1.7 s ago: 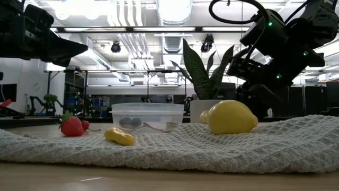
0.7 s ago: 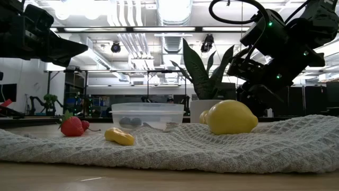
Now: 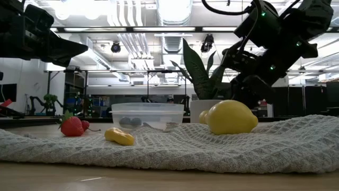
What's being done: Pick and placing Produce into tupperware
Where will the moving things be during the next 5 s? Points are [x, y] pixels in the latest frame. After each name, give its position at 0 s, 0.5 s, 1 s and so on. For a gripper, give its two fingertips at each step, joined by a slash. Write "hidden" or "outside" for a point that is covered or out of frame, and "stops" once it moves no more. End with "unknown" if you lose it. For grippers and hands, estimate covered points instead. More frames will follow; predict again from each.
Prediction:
small pink fruit: hidden hidden [216, 62] [212, 47] [188, 46] [157, 58] [147, 87] [148, 98] [152, 102] [160, 110] [168, 117]
robot's right gripper: [221, 119]/[220, 117] [220, 114]/[219, 112] [215, 83]/[214, 83] [212, 50]/[211, 51] [190, 44]/[190, 45] [150, 61]/[150, 60] [146, 89]/[147, 88] [148, 99]/[148, 96] stops

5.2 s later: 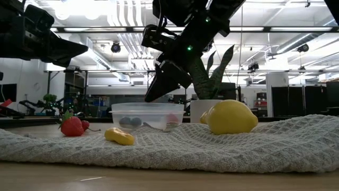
robot's right gripper: [146, 101]/[147, 97] [147, 87]/[148, 85] [167, 55]/[164, 57] [225, 74]/[208, 80] [217, 88]/[205, 87] [223, 105]/[211, 101] [220, 111]/[208, 109] [222, 110]/[207, 109] [219, 116]/[204, 113] [216, 123]/[203, 119] [216, 125]/[204, 121]

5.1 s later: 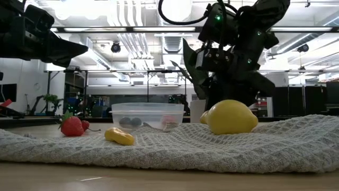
yellow lemon: [215, 118] [215, 118] [215, 118] [213, 117] [203, 107] [179, 65] [156, 34] [145, 56] [140, 81] [146, 101] [149, 104]
robot's right gripper: [218, 127]/[205, 123] [218, 131]/[207, 126] [214, 129]/[205, 125] [213, 128]/[206, 126] [203, 113]/[196, 113] [176, 69]/[169, 72] [150, 37]/[147, 40] [137, 54]/[138, 54] [131, 93]/[133, 90] [145, 110]/[146, 105] [145, 111]/[145, 105]

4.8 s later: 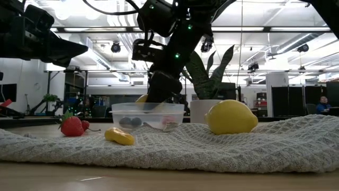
small pink fruit: [169, 121] [169, 121] [173, 120] [175, 120] stops
yellow lemon: [149, 104] [149, 104] [156, 116] [162, 117] stops
robot's right gripper: [145, 111]/[145, 105] [144, 111]/[145, 105] [144, 111]/[145, 105] [133, 91]/[136, 88] [142, 59]/[142, 59] [183, 47]/[183, 46] [221, 1]/[218, 9] outside [226, 37]/[232, 47] [227, 87]/[236, 86] [218, 106]/[231, 100]

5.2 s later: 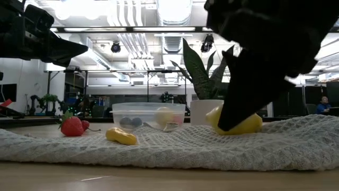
yellow lemon: [234, 119] [231, 119] [229, 116] [215, 102] [184, 82] [155, 67] [147, 70] [145, 83] [142, 88] [141, 92] [144, 99]
robot's right gripper: [224, 126]/[236, 116] [222, 138]/[235, 128] [218, 128]/[228, 122] [207, 112]/[216, 109] [174, 92]/[184, 89] [146, 75]/[156, 71] [141, 76]/[149, 74] [141, 91]/[146, 87] [139, 94]/[143, 91] [138, 99]/[142, 96] [143, 108]/[145, 106]

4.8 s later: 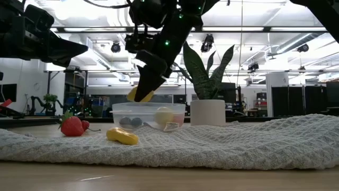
yellow lemon: [140, 94] [147, 103] [144, 103] [146, 116] stops
robot's right gripper: [137, 100]/[140, 99] [144, 111]/[147, 108] [139, 109]/[143, 108] [139, 109]/[143, 108] [129, 93]/[134, 93] [122, 58]/[128, 61] [122, 10]/[128, 17] outside outside [268, 1]/[264, 4] [254, 33]/[253, 35]

